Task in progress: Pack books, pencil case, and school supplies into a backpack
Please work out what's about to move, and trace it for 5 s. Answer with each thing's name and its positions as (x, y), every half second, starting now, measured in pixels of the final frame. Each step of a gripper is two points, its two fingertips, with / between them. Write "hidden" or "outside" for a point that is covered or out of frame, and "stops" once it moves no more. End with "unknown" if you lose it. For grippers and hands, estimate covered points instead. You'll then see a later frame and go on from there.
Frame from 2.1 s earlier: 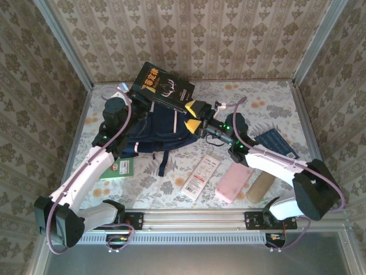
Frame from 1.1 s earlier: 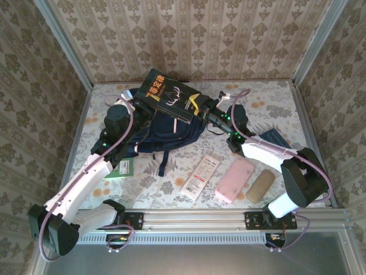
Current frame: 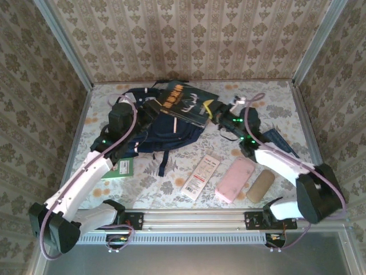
black book with antler cover: (188, 104) (227, 121) (234, 129) (234, 132) (233, 134) (232, 133) (226, 130) (208, 131) (187, 130) (178, 127) (170, 123)
navy backpack: (159, 122) (159, 122) (159, 122) (159, 122) (159, 121) (164, 121) (172, 122) (176, 123) (176, 120) (171, 118) (165, 115)
flat white stationery pack: (201, 177) (201, 177) (201, 177) (201, 177) (201, 177) (201, 177) (201, 181) (201, 186) stops
left gripper: (161, 104)/(158, 111) (176, 99)/(172, 105) (181, 106)/(171, 114) (181, 107)/(174, 114) (182, 106)/(177, 111) (183, 102)/(180, 106) (183, 97)/(181, 101) (180, 93)/(178, 97) (177, 88)/(176, 91) (170, 85)/(169, 88) (161, 82)/(160, 86)
right gripper: (204, 103)/(205, 109) (240, 121)/(242, 126) (247, 127)/(248, 131) (247, 129)/(248, 133) (246, 131)/(247, 135) (244, 130)/(245, 134) (238, 127)/(240, 132) (220, 124)/(222, 129) (195, 119)/(196, 124) (189, 112)/(191, 120) (188, 103)/(190, 116)

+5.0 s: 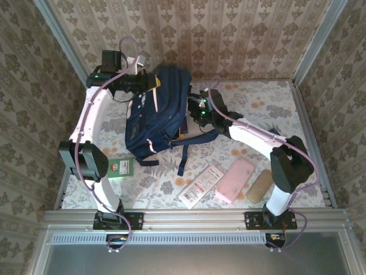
navy backpack: (165, 115) (167, 118) (169, 125) (171, 129) stops
blue paperback book: (276, 148) (276, 148) (276, 148) (276, 148) (276, 148) (277, 150) (274, 149) (265, 147) (265, 147) (263, 145) (260, 143)
left gripper: (160, 82)/(160, 85) (172, 89)/(172, 93) (188, 97)/(187, 101) (197, 103)/(196, 106) (198, 103)/(197, 106) (199, 103)/(198, 106) (221, 115)/(215, 119) (237, 125)/(221, 130) (244, 126)/(228, 131) (249, 133)/(233, 136) (251, 137)/(235, 140)
right gripper: (186, 103)/(189, 116) (208, 111)/(210, 117) (237, 123)/(245, 133) (254, 130)/(265, 141) (251, 131)/(261, 139) (252, 131)/(261, 139) (251, 127)/(261, 139) (251, 123)/(262, 136) (263, 131)/(274, 147) (271, 138)/(279, 154) (268, 138)/(275, 153)

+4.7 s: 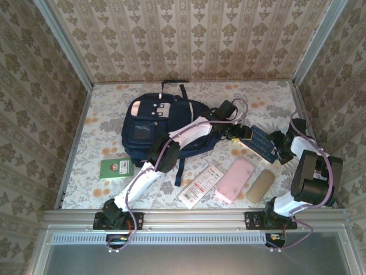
blue paperback book: (261, 144) (260, 143) (258, 141) (254, 138) (233, 125) (213, 113) (211, 111) (209, 111) (206, 107) (201, 109) (191, 123)
left gripper: (252, 137)/(235, 140) (251, 137)/(234, 139) (246, 135)/(230, 137) (234, 127)/(219, 130) (218, 115)/(210, 119) (203, 103)/(201, 107) (200, 110)/(196, 115) (198, 106)/(194, 111) (198, 104)/(195, 107) (179, 94)/(178, 98) (171, 113)/(169, 120)
right gripper: (268, 138)/(275, 154) (269, 139)/(274, 152) (270, 139)/(273, 149) (265, 134)/(268, 141) (242, 119)/(245, 124) (220, 103)/(222, 107) (210, 100)/(213, 102) (210, 95)/(214, 97) (213, 94)/(216, 97) (209, 99)/(211, 102) (199, 112)/(202, 115)

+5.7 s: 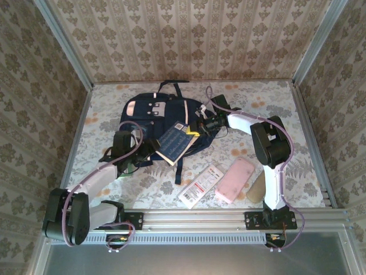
blue paperback book: (176, 143) (176, 143) (173, 132) (181, 115) (185, 115) (189, 120) (193, 124) (210, 125) (227, 125) (240, 126) (241, 126)
left gripper: (160, 143)/(157, 156) (161, 142)/(158, 152) (159, 130)/(160, 135) (164, 113)/(163, 116) (167, 113)/(165, 113) (169, 118)/(166, 115) (172, 122)/(168, 116) (181, 118)/(174, 118) (191, 115)/(179, 119) (198, 112)/(184, 120) (196, 114)/(187, 118)
right gripper: (186, 132)/(189, 136) (187, 133)/(190, 137) (196, 119)/(206, 129) (198, 112)/(210, 108) (198, 115)/(209, 109) (198, 120)/(205, 116) (200, 125)/(205, 122) (215, 126)/(218, 125) (230, 127)/(232, 129) (241, 128)/(243, 132) (241, 128)/(243, 131)

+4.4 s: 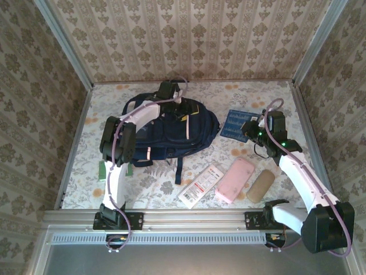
navy backpack: (168, 127) (169, 127) (170, 126) (172, 124) (174, 122) (176, 120) (175, 119) (172, 120) (171, 124) (174, 129) (174, 129)
blue paperback book: (240, 126) (241, 126) (235, 125) (219, 122) (202, 122) (182, 127) (181, 127) hidden hidden hidden hidden
left gripper: (198, 112)/(184, 120) (196, 114)/(186, 119) (192, 111)/(186, 114) (185, 102)/(181, 105) (180, 94)/(177, 97) (180, 90)/(178, 93) (178, 88)/(176, 91) (179, 91)/(177, 94) (181, 99)/(179, 102) (180, 120)/(179, 124) (182, 146)/(181, 150)
right gripper: (241, 128)/(243, 132) (241, 128)/(243, 131) (235, 126)/(237, 130) (220, 123)/(222, 126) (204, 121)/(205, 124) (187, 121)/(189, 126) (187, 121)/(189, 130) (191, 138)/(192, 145) (193, 165)/(194, 171) (193, 188)/(196, 195) (200, 182)/(203, 188)

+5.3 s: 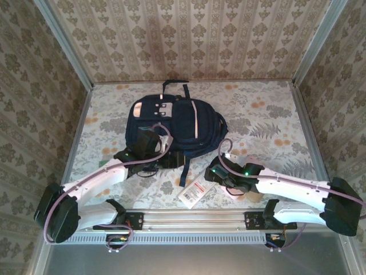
flat white stationery pack: (201, 186) (201, 186) (199, 185) (197, 184) (196, 181) (201, 179) (222, 164) (229, 152) (230, 150) (231, 151) (235, 150)
left gripper: (185, 159)/(184, 163) (190, 169)/(187, 173) (191, 175)/(187, 178) (188, 175)/(184, 179) (191, 173)/(187, 177) (192, 175)/(188, 179) (190, 146)/(188, 150) (200, 113)/(187, 121) (205, 112)/(190, 119) (206, 118)/(193, 123) (200, 120)/(190, 121)
right gripper: (206, 175)/(209, 180) (202, 180)/(206, 186) (200, 182)/(204, 188) (200, 181)/(203, 186) (195, 176)/(198, 182) (200, 176)/(203, 181) (219, 163)/(223, 168) (225, 152)/(228, 157) (225, 151)/(229, 156) (226, 151)/(230, 156) (230, 149)/(233, 154)

